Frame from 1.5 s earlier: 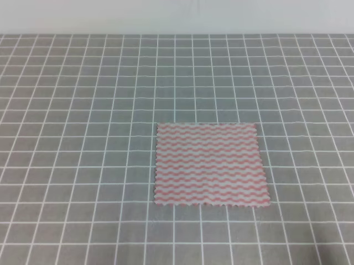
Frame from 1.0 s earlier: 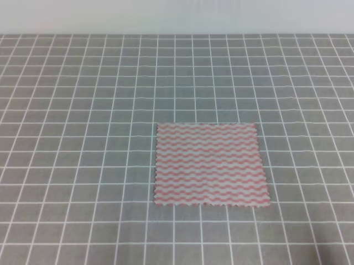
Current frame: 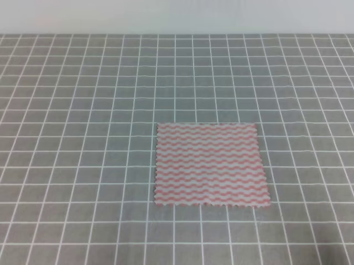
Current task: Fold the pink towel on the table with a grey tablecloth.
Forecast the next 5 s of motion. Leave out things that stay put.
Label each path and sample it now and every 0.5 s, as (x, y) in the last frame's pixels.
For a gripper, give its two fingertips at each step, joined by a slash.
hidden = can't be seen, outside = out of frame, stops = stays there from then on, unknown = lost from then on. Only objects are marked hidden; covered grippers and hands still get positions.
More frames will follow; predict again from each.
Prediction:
right gripper: outside outside outside outside outside outside outside (289, 201)/(282, 189) (265, 201)/(256, 183) (261, 196)/(252, 179) (260, 197)/(250, 179)

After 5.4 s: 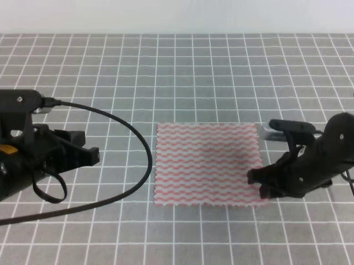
pink and white zigzag towel: (210, 165) (208, 164) (207, 163) (206, 162) (206, 161) (206, 160) (206, 157) (206, 157) (206, 156) stops
left gripper: (98, 156)/(85, 139) (98, 168)/(87, 141) (97, 181)/(90, 144) (137, 200)/(127, 168) (176, 218)/(165, 193) (177, 214)/(165, 190) (177, 215)/(165, 192) (177, 210)/(166, 189) (177, 200)/(168, 186) (175, 183)/(171, 179) (175, 175)/(172, 172)
right gripper: (262, 196)/(249, 178) (259, 184)/(246, 167) (256, 172)/(243, 156) (254, 165)/(241, 150) (252, 159)/(240, 144) (250, 152)/(238, 137) (253, 147)/(241, 132) (254, 146)/(242, 132) (254, 145)/(242, 131) stops

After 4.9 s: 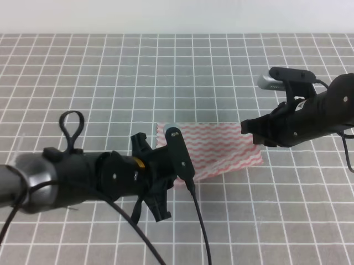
pink and white zigzag towel: (206, 154) (207, 153) (207, 152) (208, 150) (209, 148) (208, 146) stops
left gripper: (175, 176)/(172, 173) (175, 172)/(172, 168) (175, 167)/(171, 164) (174, 157)/(171, 153) (174, 151)/(171, 147) (174, 145)/(170, 142) (170, 139)/(168, 135) stops
right gripper: (254, 142)/(242, 129) (256, 144)/(243, 131) (257, 146)/(244, 134) (256, 148)/(243, 135) (256, 147)/(242, 135) (255, 144)/(241, 132) (255, 138)/(241, 128) (252, 143)/(240, 133) (244, 147)/(234, 134) (243, 149)/(232, 136) (242, 151)/(231, 138)

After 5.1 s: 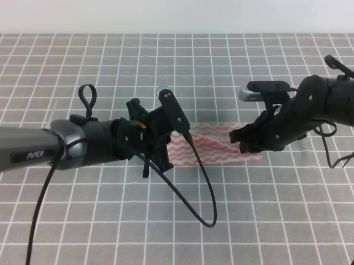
left gripper: (170, 138)/(167, 135) (170, 138)/(167, 134) (169, 137)/(167, 134) (169, 136)/(166, 133) (169, 134)/(166, 130) (169, 132)/(166, 128) (168, 132)/(165, 128) (167, 135)/(165, 130) (165, 146)/(164, 131) (166, 143)/(165, 123) (166, 138)/(164, 119)
right gripper: (242, 152)/(231, 138) (242, 150)/(230, 136) (242, 148)/(229, 134) (242, 146)/(228, 133) (243, 144)/(228, 131) (240, 141)/(228, 129) (237, 139)/(228, 129) (236, 140)/(228, 131) (233, 135)/(227, 126) (231, 134)/(224, 126) (231, 138)/(223, 129)

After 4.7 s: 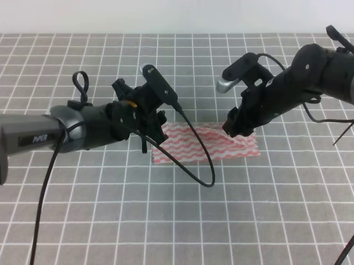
left gripper: (168, 137)/(165, 118) (165, 139)/(162, 119) (162, 140)/(159, 121) (159, 142)/(157, 123) (159, 142)/(157, 123) (159, 142)/(157, 123) (157, 142)/(155, 122) (153, 141)/(151, 122) (149, 140)/(147, 121) (164, 137)/(159, 116) (176, 140)/(172, 121)
right gripper: (230, 136)/(223, 128) (231, 139)/(222, 130) (232, 142)/(221, 132) (232, 146)/(220, 134) (231, 143)/(219, 134) (229, 140)/(218, 133) (231, 137)/(220, 130) (238, 133)/(227, 123) (245, 129)/(235, 116) (244, 118)/(240, 104) (245, 127)/(243, 106)

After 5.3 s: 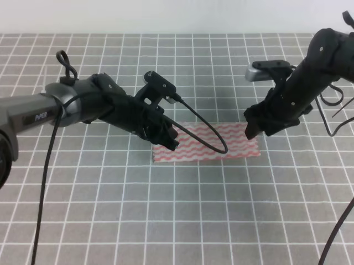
pink and white zigzag towel: (206, 142) (206, 142) (206, 142) (206, 142) (206, 142) (206, 142) (204, 141) (201, 140) (197, 138) (193, 137) (186, 139)
left gripper: (176, 148)/(177, 134) (177, 147)/(178, 133) (177, 147)/(178, 133) (177, 147)/(178, 133) (177, 147)/(178, 133) (177, 147)/(178, 133) (177, 147)/(178, 133) (177, 147)/(178, 133) (178, 146)/(179, 132) (174, 129)/(179, 115) (156, 102)/(163, 87)
right gripper: (248, 138)/(245, 115) (246, 143)/(242, 118) (247, 142)/(242, 117) (249, 139)/(243, 114) (248, 141)/(241, 115) (246, 143)/(240, 118) (244, 137)/(236, 117) (235, 127)/(230, 116) (225, 118)/(222, 113) (218, 114)/(215, 109) (195, 123)/(192, 118)

